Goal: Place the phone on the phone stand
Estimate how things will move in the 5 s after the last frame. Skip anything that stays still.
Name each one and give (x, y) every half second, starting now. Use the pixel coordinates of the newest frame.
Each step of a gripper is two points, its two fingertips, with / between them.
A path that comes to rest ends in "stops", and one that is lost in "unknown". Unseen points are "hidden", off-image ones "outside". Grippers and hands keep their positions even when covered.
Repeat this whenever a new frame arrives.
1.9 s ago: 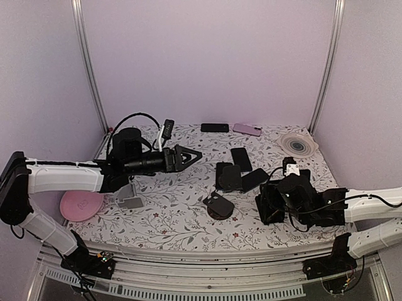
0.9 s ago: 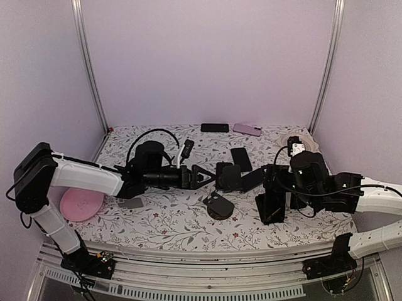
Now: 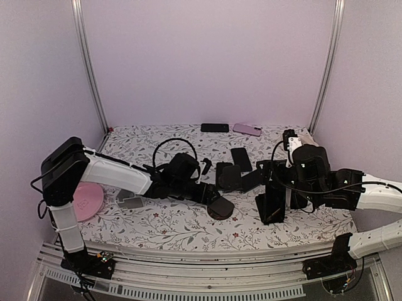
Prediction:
dark phone stand with round wooden base: (219, 206) (220, 206) (218, 207) (210, 211) (204, 197) (202, 181) (200, 174) (200, 171) stops
robot's left gripper: (205, 193)/(219, 196) (209, 194)/(217, 196) (213, 194)/(214, 194) (204, 198)/(205, 199) (195, 187)/(196, 187) (193, 173)/(193, 173) (192, 167)/(192, 167) (192, 166)/(192, 165) (189, 164)/(189, 163) stops
robot's right gripper: (257, 163)/(283, 162) (255, 163)/(281, 162) (254, 164)/(280, 162) (250, 167)/(276, 164) (235, 170)/(259, 166) (219, 176)/(236, 175) (209, 176)/(222, 176) (209, 168)/(213, 169) (212, 168)/(216, 169) (213, 171)/(217, 172) (212, 173)/(216, 173)

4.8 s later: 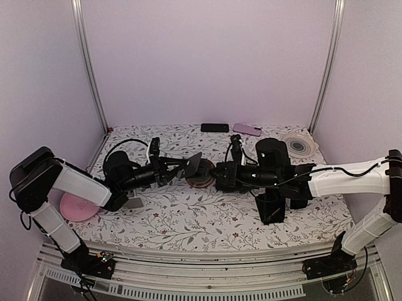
dark phone stand with round wooden base: (197, 171) (196, 170) (194, 169) (193, 166) (198, 171) (201, 176) (200, 173) (196, 173) (196, 182) (197, 186) (199, 186)
robot's left gripper: (186, 163)/(186, 162) (185, 162)/(185, 161) (183, 160)/(183, 159) (179, 157)/(179, 156) (188, 164)/(189, 163) (189, 168)/(190, 168) (188, 167)/(189, 167) (175, 166)/(184, 161) (181, 158)/(188, 157) (188, 169)/(196, 172) (195, 179)/(199, 181)
robot's right gripper: (212, 172)/(216, 173) (211, 171)/(215, 172) (210, 171)/(215, 172) (221, 166)/(230, 167) (219, 161)/(230, 162) (206, 172)/(215, 173) (203, 174)/(205, 175) (203, 175)/(203, 175) (205, 189)/(205, 189) (208, 197)/(208, 196) (208, 198)/(208, 198)

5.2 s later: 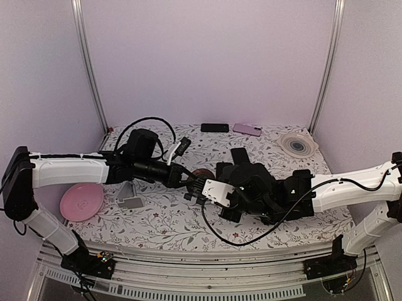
dark phone stand with round wooden base: (200, 186) (203, 189) (207, 191) (205, 192) (203, 203) (205, 208) (206, 208) (206, 209) (208, 212) (209, 219) (209, 224)
robot's left gripper: (197, 181)/(198, 181) (199, 184)/(200, 184) (202, 185)/(203, 185) (195, 184)/(203, 184) (184, 174)/(190, 180) (197, 192)/(199, 203) (203, 203)/(204, 214) (209, 207)/(210, 216) (214, 210)/(214, 215) (216, 213)/(216, 213) (210, 216)/(210, 216)
robot's right gripper: (210, 197)/(210, 197) (213, 199)/(214, 199) (219, 201)/(219, 201) (216, 204)/(217, 204) (219, 212)/(219, 211) (220, 214)/(220, 213) (220, 214)/(220, 213) (221, 214)/(221, 214) (221, 214)/(221, 214) (222, 217)/(223, 210) (220, 204)/(232, 175)

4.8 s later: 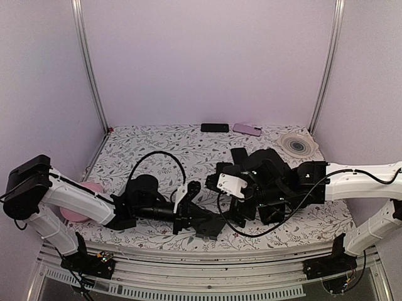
dark phone stand with round wooden base: (209, 225) (209, 222) (215, 215) (218, 210) (214, 212) stops
robot's left gripper: (211, 217)/(211, 217) (208, 213)/(208, 213) (214, 206)/(214, 206) (216, 199)/(216, 200) (212, 193)/(215, 203) (204, 186)/(210, 197) (192, 177)/(201, 188) (170, 173)/(187, 180) (167, 175)/(188, 181) (176, 186)/(196, 195) (180, 202)/(201, 212)
robot's right gripper: (217, 217)/(225, 188) (227, 176)/(248, 155) (228, 164)/(252, 148) (227, 163)/(251, 147) (227, 164)/(250, 149) (228, 165)/(251, 150) (231, 162)/(254, 149) (234, 155)/(255, 144) stops

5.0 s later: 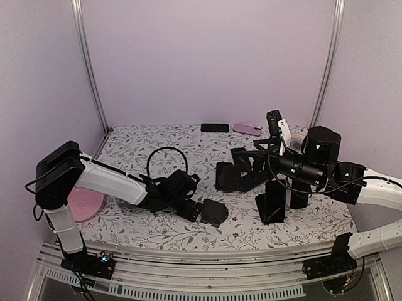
robot's left gripper: (179, 201)/(200, 211) (186, 207)/(207, 219) (185, 207)/(207, 218) (173, 191)/(196, 200) (159, 176)/(183, 179) (176, 169)/(198, 172) (172, 172)/(193, 176) stops
robot's right gripper: (235, 155)/(253, 143) (234, 155)/(253, 144) (234, 155)/(253, 144) (235, 155)/(253, 145) (235, 151)/(257, 146) (243, 135)/(264, 135) (231, 145)/(250, 144) (231, 156)/(249, 153) (234, 154)/(248, 153) (236, 152)/(248, 151) (235, 148)/(246, 146)

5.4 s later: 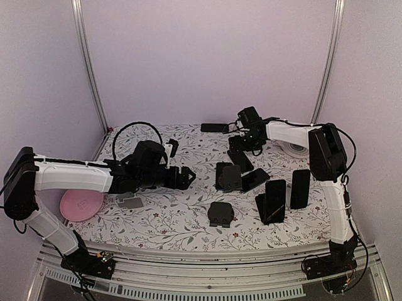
black phone: (241, 161) (241, 161) (243, 161) (245, 161) (242, 161) (236, 161) (230, 156) (216, 149) (199, 150) (193, 157) (192, 162)
robot's left gripper: (173, 173)/(194, 176) (173, 173)/(194, 176) (172, 175)/(194, 178) (174, 175)/(195, 178) (175, 174)/(196, 177) (175, 173)/(195, 175) (173, 173)/(193, 173) (178, 167)/(192, 161) (181, 154)/(189, 146) (187, 147)/(187, 146) (185, 156)/(185, 156)
robot's right gripper: (231, 150)/(249, 147) (231, 162)/(248, 157) (239, 163)/(254, 160) (238, 163)/(252, 160) (236, 164)/(250, 160) (229, 165)/(243, 162) (223, 157)/(238, 154) (209, 147)/(224, 144) (190, 154)/(205, 148) (187, 160)/(203, 153) (189, 158)/(209, 150)

